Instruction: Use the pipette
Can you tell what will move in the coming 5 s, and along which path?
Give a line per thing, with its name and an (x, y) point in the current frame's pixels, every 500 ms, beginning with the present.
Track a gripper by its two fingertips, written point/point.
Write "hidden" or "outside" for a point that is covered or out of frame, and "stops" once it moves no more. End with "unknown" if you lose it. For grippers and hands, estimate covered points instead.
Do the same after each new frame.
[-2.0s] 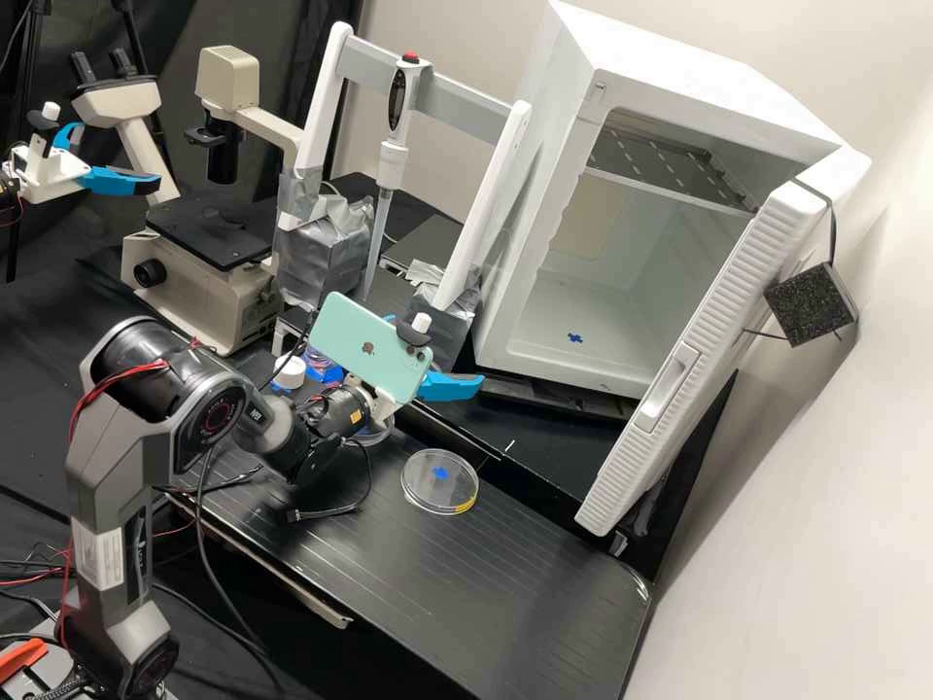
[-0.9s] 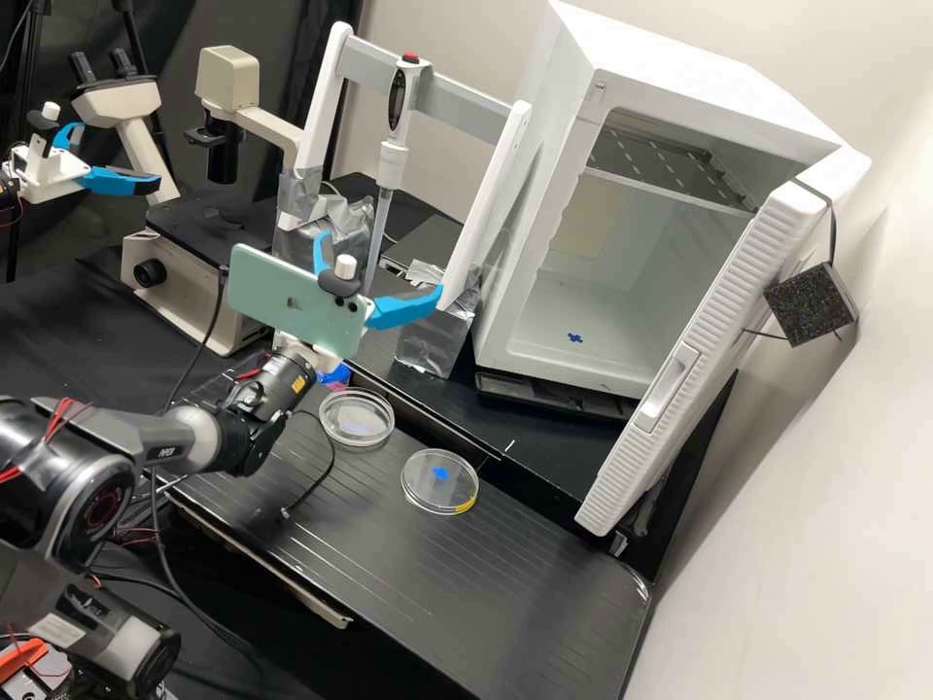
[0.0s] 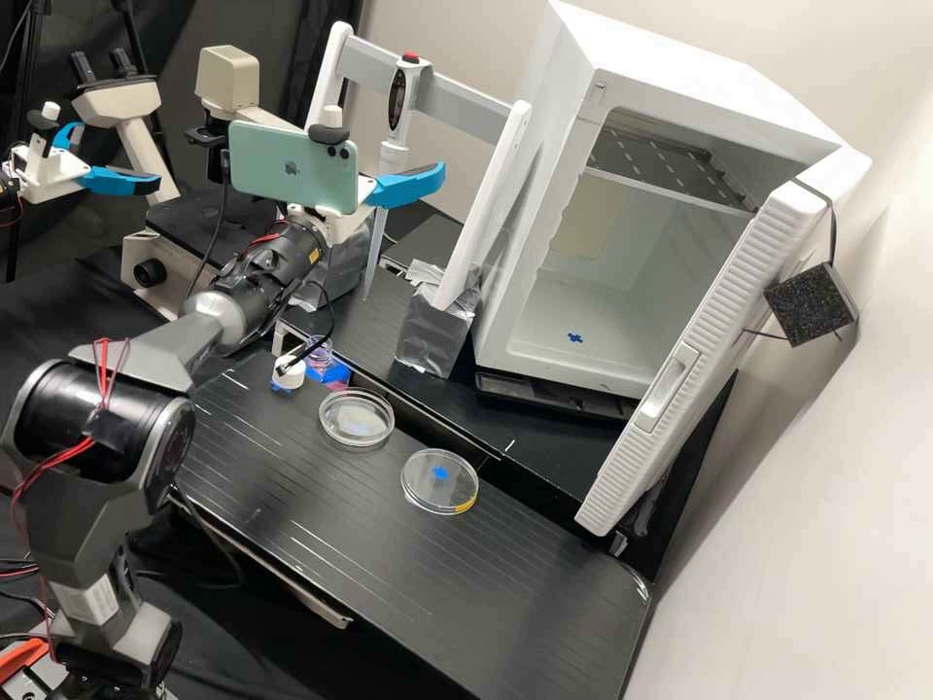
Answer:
robot's right gripper: (436, 172)/(330, 144) (417, 157)/(390, 150) (418, 155)/(391, 148) (421, 164)/(394, 157) (419, 159)/(392, 152) (414, 157)/(387, 151) (411, 157)/(384, 151) (411, 157)/(384, 151) (413, 157)/(387, 150) (426, 145)/(399, 136) (442, 140)/(414, 124)

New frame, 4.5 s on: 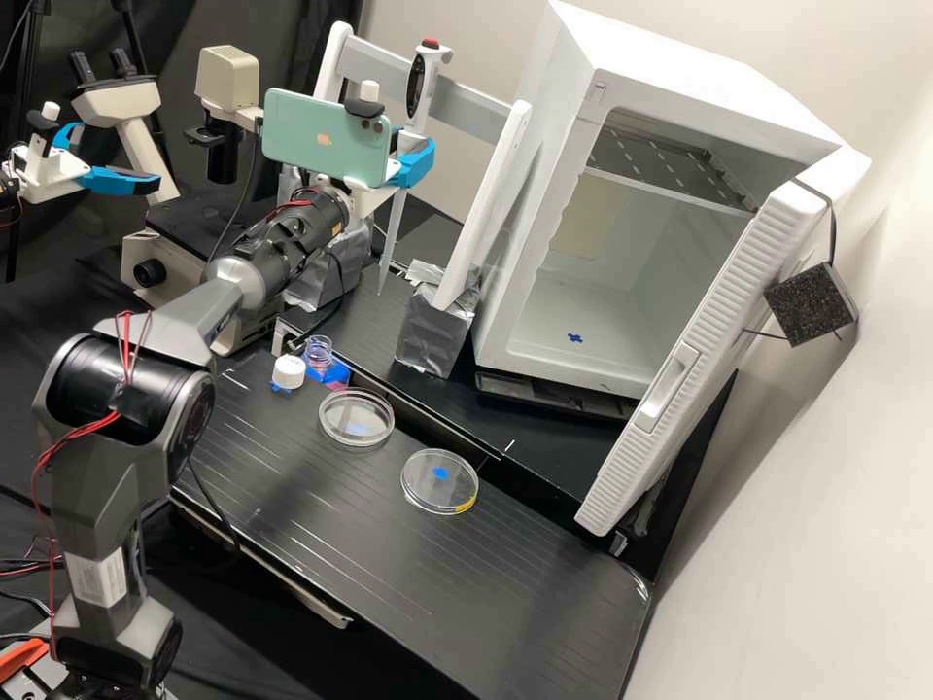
white pipette with red button: (407, 155) (401, 171) (395, 187) (387, 202) (369, 211) (370, 217) (353, 235) (335, 257) (332, 272) (341, 261) (351, 250)
robot's right gripper: (426, 145)/(399, 136) (442, 140)/(414, 124) (423, 191)/(395, 173) (399, 203)/(372, 185) (388, 212)/(361, 194) (389, 220)/(362, 202) (369, 230)/(342, 215) (352, 254)/(326, 240) (342, 288)/(317, 275) (345, 288)/(320, 275) (363, 261)/(337, 245)

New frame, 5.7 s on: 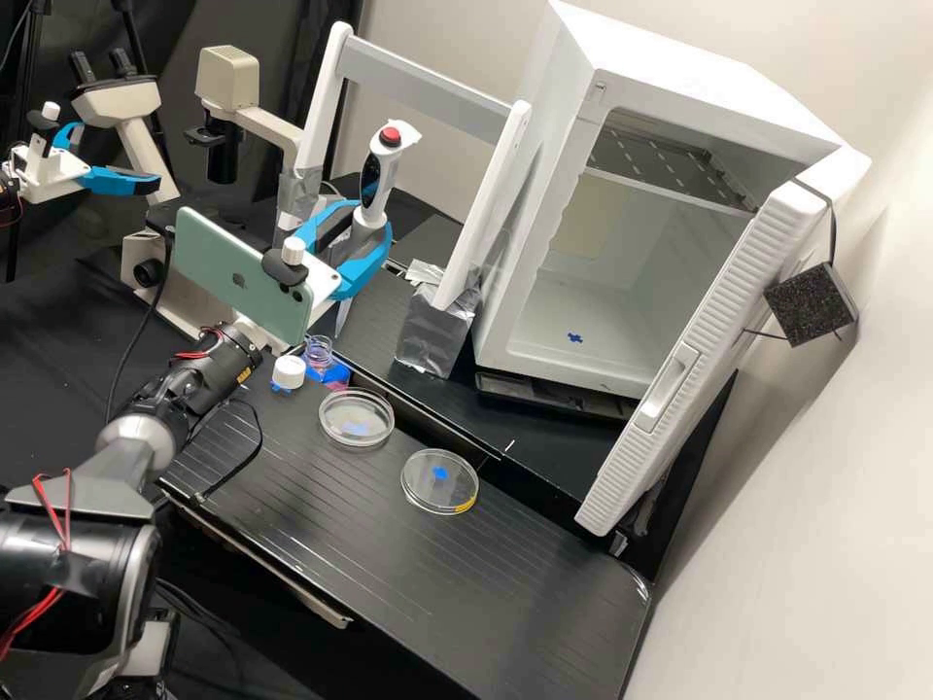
white pipette with red button: (364, 230) (418, 283) (417, 324) (413, 321) (411, 325) (408, 288) (337, 182) (329, 138) (388, 144) (388, 132) (378, 144)
robot's right gripper: (379, 234)/(351, 214) (437, 284)/(410, 258) (437, 337)/(409, 311) (432, 334)/(404, 309) (432, 334)/(404, 309) (432, 326)/(403, 301) (359, 181)/(322, 170) (345, 125)/(311, 120) (411, 134)/(381, 125) (412, 113)/(382, 104) (393, 140)/(364, 130)

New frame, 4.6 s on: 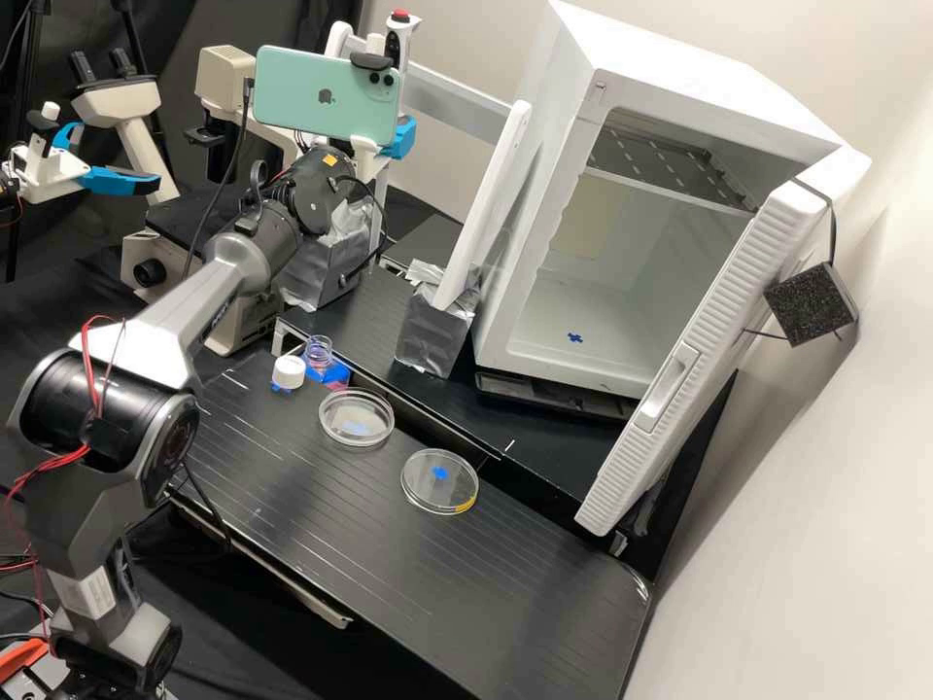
white pipette with red button: (386, 131) (376, 147) (384, 151) (392, 154) (400, 157) (408, 158) (407, 152) (392, 148) (387, 150) (395, 154) (404, 160)
robot's right gripper: (410, 118)/(380, 110) (390, 137)/(361, 128) (411, 135)/(382, 126) (419, 146)/(391, 136) (417, 143)/(389, 133) (427, 153)/(399, 144) (430, 147)/(402, 138) (417, 138)/(388, 129) (406, 145)/(378, 137) (419, 140)/(390, 132) (423, 150)/(394, 141)

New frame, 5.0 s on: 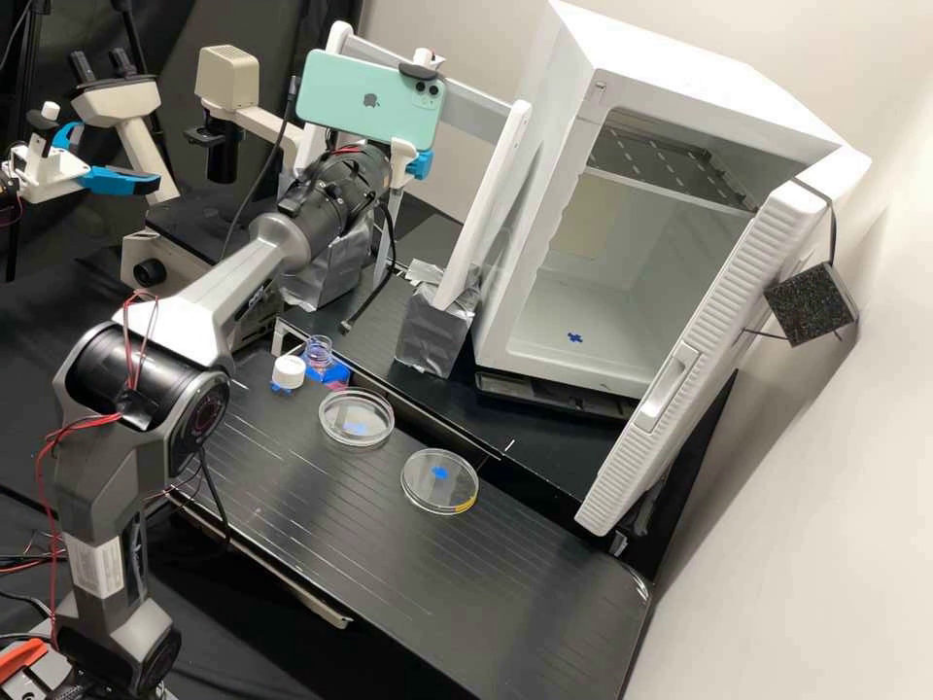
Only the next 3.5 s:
robot's right gripper: (423, 150)/(394, 141) (422, 155)/(394, 145) (447, 167)/(363, 139) (460, 174)/(355, 138) (465, 176)/(361, 139) (449, 162)/(335, 117) (502, 282)/(414, 197) (463, 247)/(352, 166)

